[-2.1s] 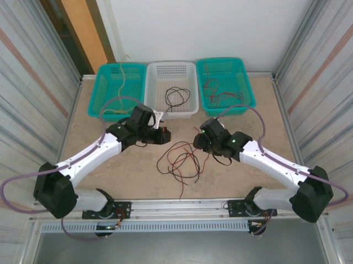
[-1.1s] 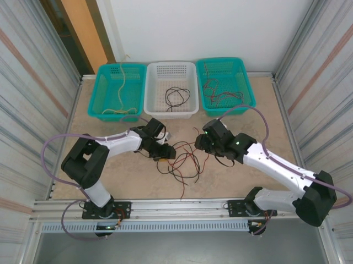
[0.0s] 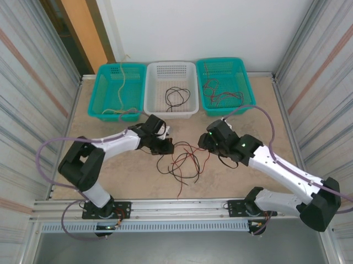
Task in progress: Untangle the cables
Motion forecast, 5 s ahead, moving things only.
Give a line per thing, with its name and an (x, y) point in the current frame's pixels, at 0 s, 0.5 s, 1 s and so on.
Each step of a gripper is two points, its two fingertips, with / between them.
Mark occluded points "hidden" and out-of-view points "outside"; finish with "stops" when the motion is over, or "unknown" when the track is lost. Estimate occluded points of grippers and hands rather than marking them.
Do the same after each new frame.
red cable: (184, 161) (185, 144) (185, 137) (185, 136) (186, 135) (188, 129) (208, 100) (217, 83) (220, 94) stops
robot's left gripper: (174, 152)/(174, 152) (177, 136)/(177, 136) (179, 131)/(179, 131) (179, 130)/(179, 130) (181, 130)/(181, 131) (179, 127)/(184, 132) (162, 125)/(175, 132) (151, 134)/(163, 137) (152, 144)/(164, 144) (159, 148)/(169, 149) (164, 148)/(173, 149)
robot's right gripper: (202, 141)/(213, 145) (195, 130)/(206, 134) (190, 120)/(201, 125) (181, 120)/(191, 125) (180, 116)/(182, 117) (183, 111)/(183, 111) (209, 78)/(209, 78) (224, 56)/(225, 57) (220, 74)/(227, 83) (199, 115)/(209, 119) (202, 158)/(214, 160)

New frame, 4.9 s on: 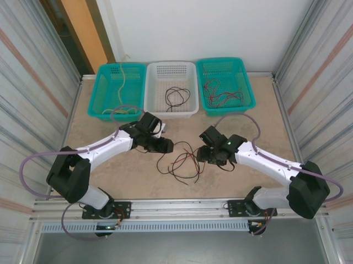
red cable: (194, 159) (193, 159) (192, 159) (190, 154) (188, 149) (187, 145) (188, 142) (190, 138) (197, 119) (210, 84) (217, 70)
black cable: (184, 168) (184, 168) (184, 168) (184, 165) (185, 162) (185, 160) (185, 160) (185, 159) (187, 154) (195, 143) (199, 136)
robot's left gripper: (163, 149)/(172, 150) (160, 151)/(170, 152) (159, 152)/(169, 153) (163, 146)/(172, 147) (165, 145)/(175, 145) (175, 138)/(183, 140) (179, 136)/(182, 137) (181, 128)/(181, 128) (178, 126)/(186, 131) (178, 135)/(186, 137) (175, 144)/(184, 146)
robot's right gripper: (201, 157)/(213, 159) (204, 159)/(211, 161) (202, 158)/(210, 160) (203, 161)/(204, 161) (204, 156)/(204, 156) (197, 144)/(197, 144) (196, 140)/(196, 140) (202, 135)/(202, 135) (206, 124)/(206, 124) (225, 80)/(226, 80) (233, 64)/(233, 64)

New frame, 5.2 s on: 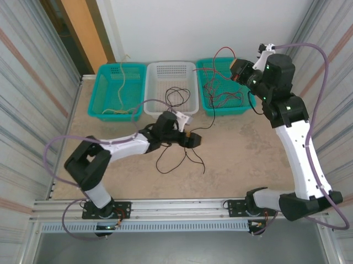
red cable: (217, 69) (223, 69) (223, 71) (233, 57) (229, 70) (224, 83) (222, 92) stops
black cable: (199, 134) (205, 129) (199, 132) (180, 140) (180, 130) (180, 120) (178, 106) (173, 87) (170, 77) (176, 95) (178, 99)
black cable: (179, 157) (179, 157) (179, 157) (174, 157) (173, 158) (171, 159) stops
robot's left gripper: (191, 136)/(202, 140) (203, 125)/(215, 134) (208, 127)/(208, 128) (180, 132)/(180, 132) (186, 124)/(186, 124) (185, 106)/(185, 106) (186, 94)/(186, 94) (179, 68)/(179, 68) (173, 57)/(174, 57) (165, 75)/(178, 71) (163, 90)/(181, 92)
robot's right gripper: (235, 62)/(235, 62) (244, 65)/(244, 65) (244, 65)/(244, 65) (261, 48)/(261, 48) (248, 52)/(248, 52) (237, 63)/(242, 67) (226, 73)/(239, 79) (211, 101)/(226, 104) (211, 137)/(226, 139) (213, 137)/(228, 139) (206, 133)/(221, 135)

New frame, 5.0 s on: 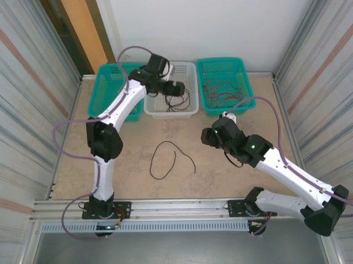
black cable: (170, 159) (170, 159) (170, 159) (170, 159) (169, 158) (165, 153) (174, 135) (176, 133) (182, 128) (182, 119) (177, 98)
robot's left gripper: (163, 89)/(181, 91) (158, 85)/(176, 89) (142, 121)/(157, 123) (134, 135)/(146, 134) (135, 134)/(148, 133) (141, 127)/(151, 125) (157, 116)/(166, 120) (169, 121)/(174, 127) (171, 123)/(174, 128) (174, 123)/(175, 123) (169, 81)/(170, 82)
robot's right gripper: (206, 133)/(221, 135) (208, 133)/(222, 135) (186, 146)/(199, 145) (175, 148)/(183, 146) (179, 146)/(179, 146) (174, 140)/(174, 140) (183, 128)/(183, 128) (191, 122)/(191, 122) (201, 117)/(201, 117) (204, 117)/(209, 116) (228, 120)/(243, 123)

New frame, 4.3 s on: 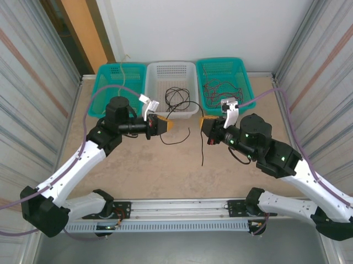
black cable: (183, 127) (179, 106) (175, 86) (171, 65) (171, 88) (171, 98) stops
robot's left gripper: (173, 124)/(173, 125) (173, 99)/(173, 100) (165, 67)/(166, 67) (163, 58)/(163, 58) (159, 63)/(167, 60) (146, 81)/(162, 79) (95, 123)/(116, 121) (100, 127)/(120, 126) (104, 127)/(123, 127) (105, 124)/(124, 123) (105, 124)/(124, 123)
robot's right gripper: (202, 118)/(202, 118) (214, 117)/(228, 118) (238, 127)/(252, 131) (239, 128)/(254, 132) (240, 128)/(255, 133) (236, 125)/(252, 129) (237, 127)/(257, 134) (247, 135)/(267, 140) (235, 128)/(254, 129) (236, 120)/(254, 122) (236, 121)/(254, 122)

